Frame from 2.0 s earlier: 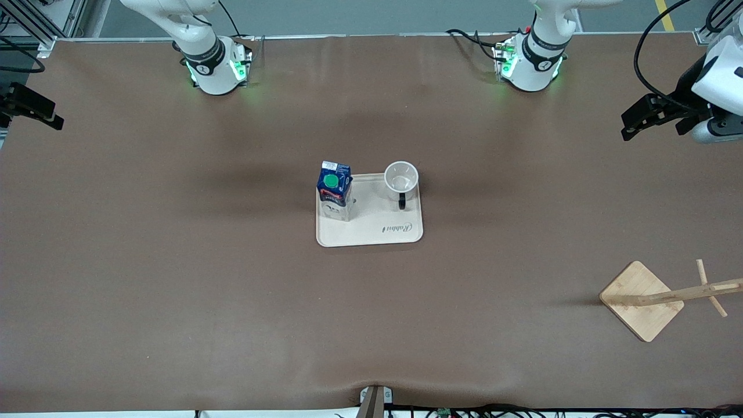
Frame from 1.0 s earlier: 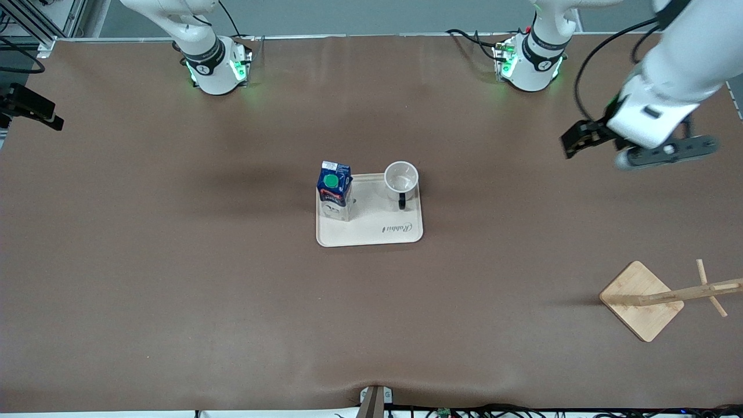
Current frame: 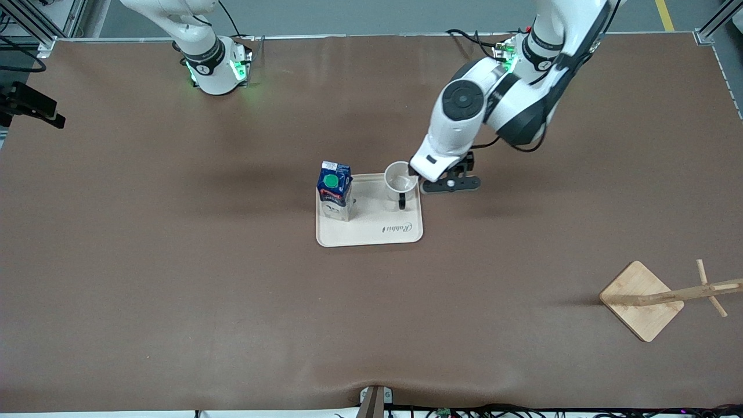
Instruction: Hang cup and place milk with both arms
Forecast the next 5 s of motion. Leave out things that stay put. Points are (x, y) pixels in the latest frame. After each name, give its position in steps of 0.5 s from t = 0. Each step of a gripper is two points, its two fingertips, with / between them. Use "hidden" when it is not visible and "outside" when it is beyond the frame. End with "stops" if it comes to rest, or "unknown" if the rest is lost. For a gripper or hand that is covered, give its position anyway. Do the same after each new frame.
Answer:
white smiley mug with black handle: (402, 183) (402, 183) (402, 185) (425, 196) (505, 219) (601, 236) (653, 250) (675, 259) (683, 262) (693, 265) (693, 288)
robot's left gripper: (421, 175)/(454, 172) (401, 174)/(423, 173) (411, 179)/(414, 179) (430, 185)/(433, 185) (524, 214)/(527, 213) (635, 226)/(639, 226) (673, 242)/(677, 242) (699, 250)/(702, 249) (702, 253)/(705, 252) (712, 255)/(715, 254) (704, 258)/(712, 256)
robot's right gripper: (12, 122)/(62, 124) (12, 122)/(62, 124) (12, 122)/(62, 124) (13, 122)/(63, 123) (14, 122)/(64, 123) (17, 123)/(67, 124) (28, 124)/(77, 123) (31, 125)/(80, 124) (43, 132)/(90, 131) (77, 136)/(124, 132) (134, 146)/(177, 145)

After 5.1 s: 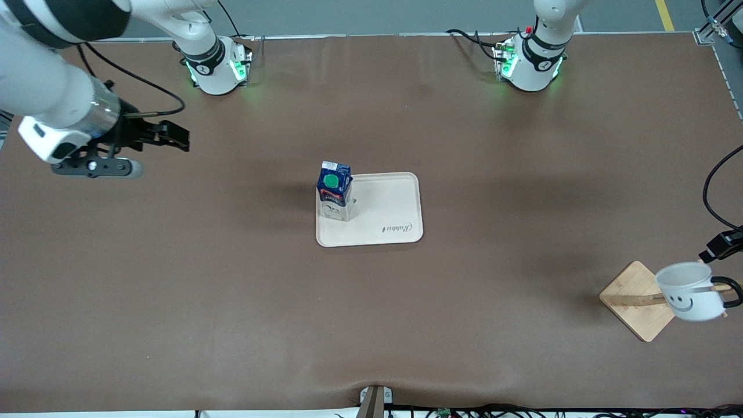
blue and white milk carton: (334, 190) (334, 190) (334, 190) (334, 190) (334, 190) (334, 190) (334, 186) (264, 186) (182, 189) (159, 188) (156, 183)
robot's left gripper: (704, 259)/(716, 256) (697, 245)/(734, 239) (681, 204)/(729, 202) (681, 185)/(734, 183) (675, 172)/(733, 171) (664, 151)/(718, 149) (656, 148)/(709, 145) (651, 139)/(703, 134) (654, 133)/(707, 127) stops
robot's right gripper: (142, 146)/(185, 146) (223, 150)/(263, 156) (297, 167)/(332, 176) (310, 169)/(344, 178) (318, 174)/(351, 182) (318, 174)/(348, 183) (323, 175)/(348, 182) (244, 166)/(270, 173) (148, 181)/(173, 181) (126, 182)/(148, 181) (124, 177)/(146, 176)

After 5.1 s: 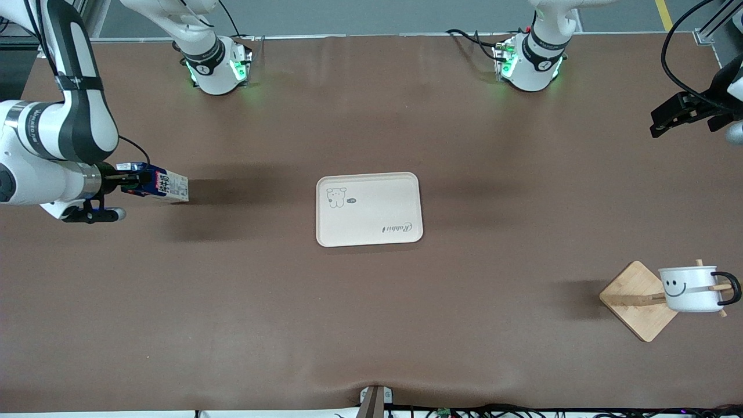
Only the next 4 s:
robot's left gripper: (655, 133)/(707, 127) (654, 133)/(707, 128) (652, 139)/(704, 134) (645, 139)/(698, 135) (643, 140)/(695, 136) (642, 140)/(694, 136) (642, 141)/(694, 137) (641, 141)/(693, 137) (638, 143)/(688, 139)
robot's right gripper: (125, 177)/(147, 176) (130, 180)/(152, 180) (125, 179)/(157, 179) (124, 179)/(157, 179) (115, 181)/(149, 181) (87, 199)/(129, 195) (46, 170)/(97, 163) (26, 138)/(77, 134) (23, 128)/(72, 125)

